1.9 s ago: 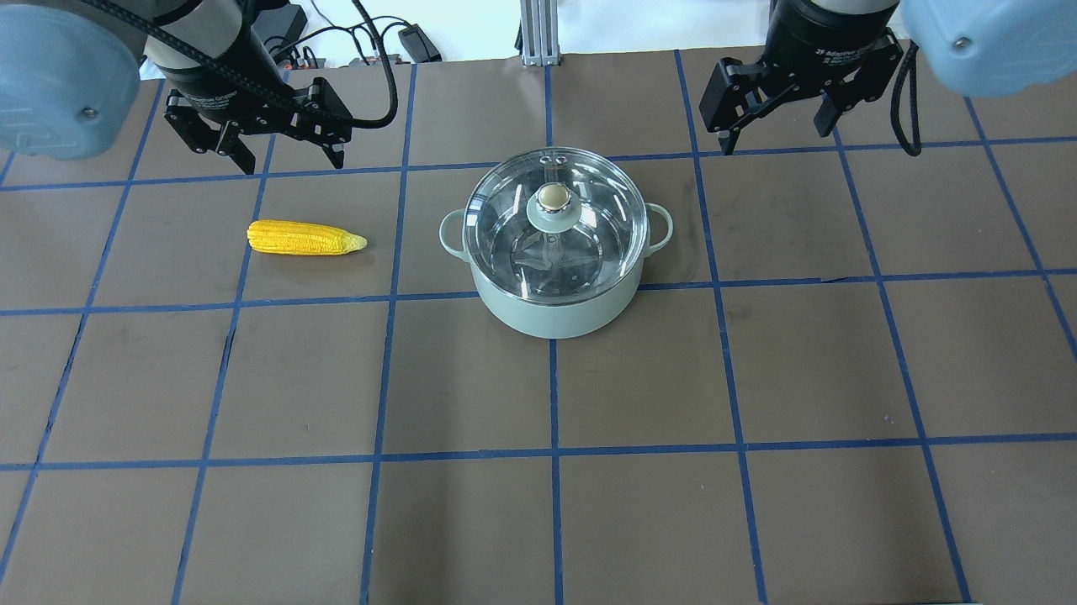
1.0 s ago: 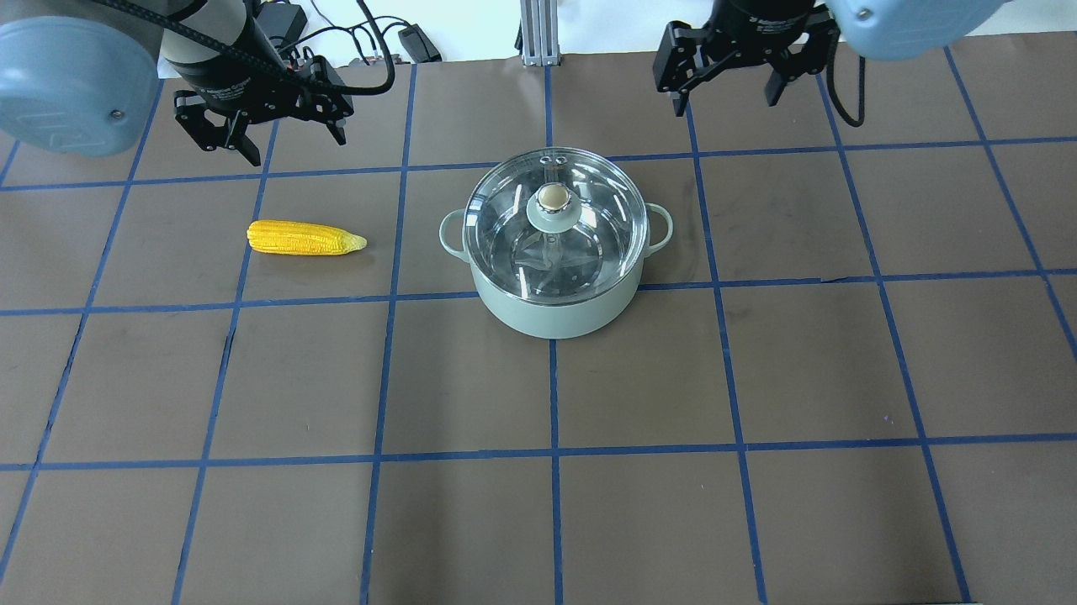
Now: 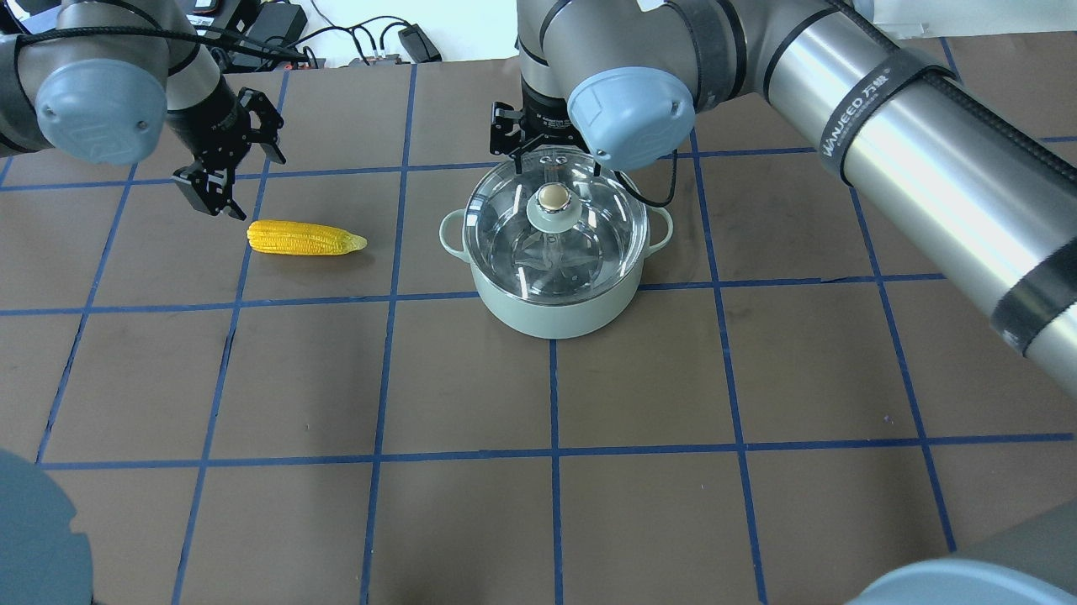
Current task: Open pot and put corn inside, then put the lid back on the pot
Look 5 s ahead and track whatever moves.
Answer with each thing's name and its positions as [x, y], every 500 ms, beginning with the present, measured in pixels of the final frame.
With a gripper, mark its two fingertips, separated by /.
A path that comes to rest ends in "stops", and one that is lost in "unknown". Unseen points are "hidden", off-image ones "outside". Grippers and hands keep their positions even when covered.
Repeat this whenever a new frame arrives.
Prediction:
yellow corn cob: [305, 239] [305, 239] [305, 239] [305, 239] [304, 238] [303, 238] [323, 221] [369, 184] [415, 148] [517, 154] [566, 185]
glass pot lid: [555, 225] [555, 225] [555, 225] [553, 225] [567, 214] [698, 165] [788, 140] [823, 144] [859, 149] stops
robot's left gripper: [240, 212]/[277, 161] [273, 235]/[298, 189] [278, 237]/[301, 192] [281, 250]/[303, 206] [286, 257]/[308, 215] [291, 259]/[311, 224] [287, 240]/[297, 219] [278, 194]/[284, 176] [386, 151]/[393, 129] [508, 164]/[516, 141] [558, 198]/[566, 177]
robot's right gripper: [521, 167]/[591, 171] [512, 189]/[580, 194] [513, 200]/[581, 204] [529, 208]/[565, 209] [527, 196]/[563, 198] [608, 146]/[650, 145] [806, 118]/[852, 110] [836, 128]/[881, 119] stops

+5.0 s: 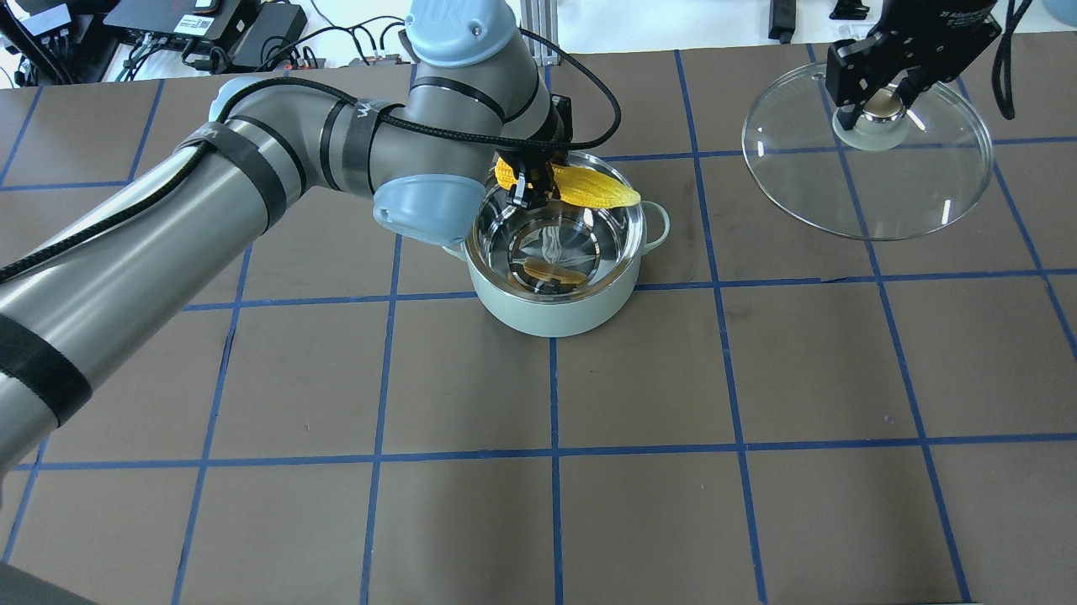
yellow corn cob: [565, 183] [570, 202] [561, 224] stops
glass pot lid: [867, 150] [867, 150] [865, 151] [865, 151] [848, 143] [809, 133] [653, 152] [575, 179] [550, 203] [550, 210] [550, 216]
robot's left gripper: [557, 197]/[565, 175] [559, 214]/[569, 189] [552, 227]/[570, 183] [533, 210]/[566, 157] [415, 166]/[467, 120] [287, 141]/[357, 121] [198, 156]/[282, 147] [201, 166]/[287, 158] [244, 157]/[326, 146] [258, 161]/[337, 149] [261, 168]/[340, 156]
robot's right gripper: [840, 130]/[884, 121] [840, 130]/[884, 122] [839, 131]/[883, 122] [838, 131]/[882, 122] [828, 123]/[873, 116] [755, 109]/[798, 106] [611, 127]/[651, 130] [539, 161]/[577, 166] [526, 181]/[563, 185] [526, 195]/[563, 198] [528, 198]/[564, 201]

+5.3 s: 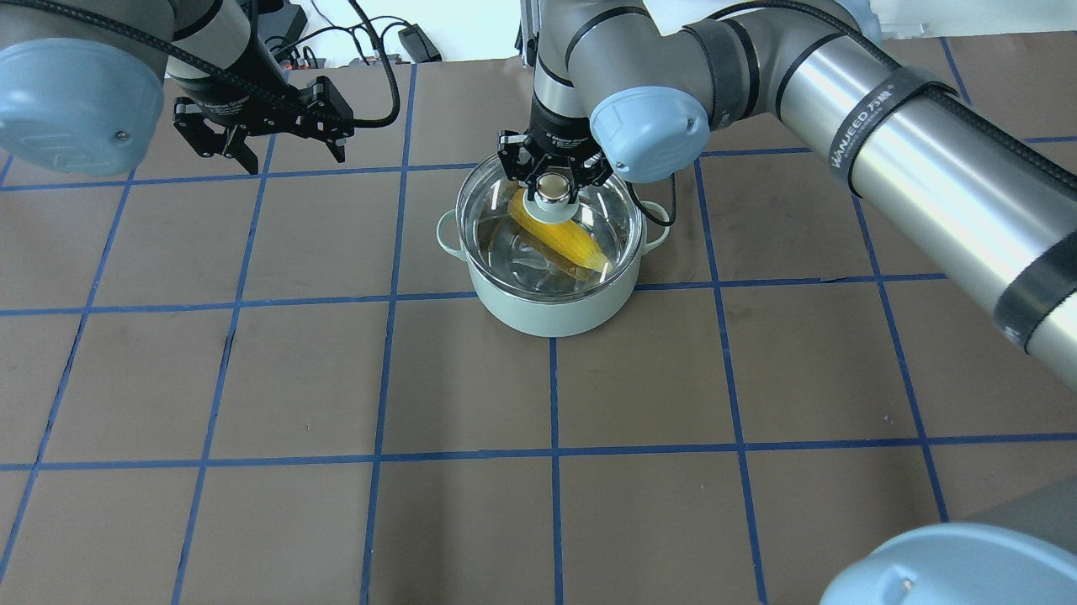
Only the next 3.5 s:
robot's right gripper: [528, 198]/[565, 201] [529, 198]/[565, 202] [527, 200]/[570, 204] [528, 180]/[588, 186] [624, 134]/[701, 135] [698, 127]/[787, 122] stops

